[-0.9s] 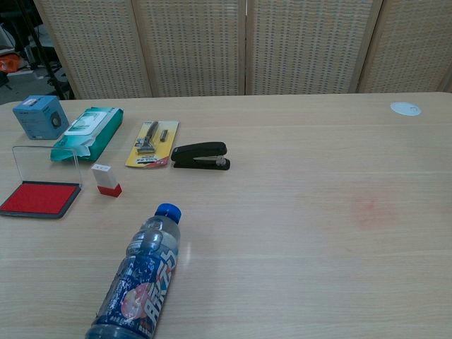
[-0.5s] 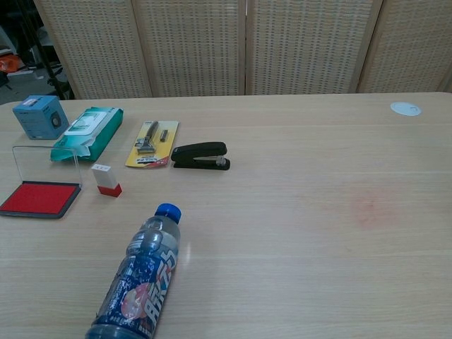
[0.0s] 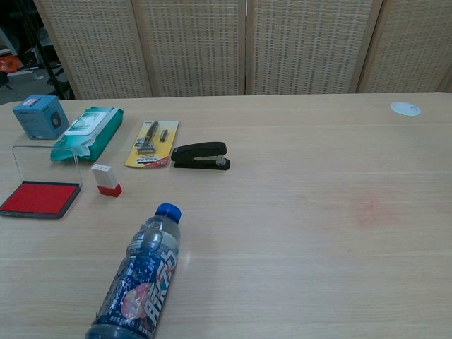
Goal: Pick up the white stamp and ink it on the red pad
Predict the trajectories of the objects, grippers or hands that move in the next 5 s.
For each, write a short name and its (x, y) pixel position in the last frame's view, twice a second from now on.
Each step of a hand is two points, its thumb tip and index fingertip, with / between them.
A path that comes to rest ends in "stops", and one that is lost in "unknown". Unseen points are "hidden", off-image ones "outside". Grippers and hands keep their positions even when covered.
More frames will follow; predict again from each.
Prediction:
white stamp with red base: (107, 181) (107, 181) (107, 181) (107, 181) (107, 181) (107, 181) (108, 180) (99, 163) (40, 155) (23, 174) (27, 185)
robot hand: outside (29, 162)/(49, 125) (63, 163)/(76, 139) (86, 168)/(95, 151) (96, 174)/(105, 158) (99, 174)/(105, 162) (101, 174)/(105, 164) (90, 156)/(94, 147) (29, 146)/(35, 138) (13, 166)/(18, 158) (17, 177)/(21, 169)

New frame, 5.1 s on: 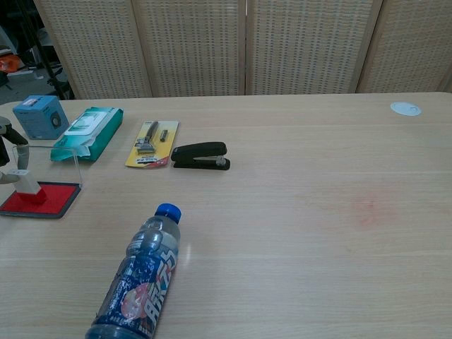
white stamp with red base: (28, 186) (23, 189) (23, 189) (24, 191) (24, 191) (30, 176) (69, 174) (79, 188) (82, 195) (80, 195) (75, 198)
robot hand: (18, 178)/(22, 170) (13, 182)/(18, 173) (15, 182)/(18, 174) (17, 185)/(20, 177) (18, 186)/(21, 177) (20, 169)/(24, 161) (59, 168)/(64, 159) (70, 181)/(75, 173) (74, 188)/(80, 179) (72, 188)/(78, 179) (70, 186)/(77, 179)

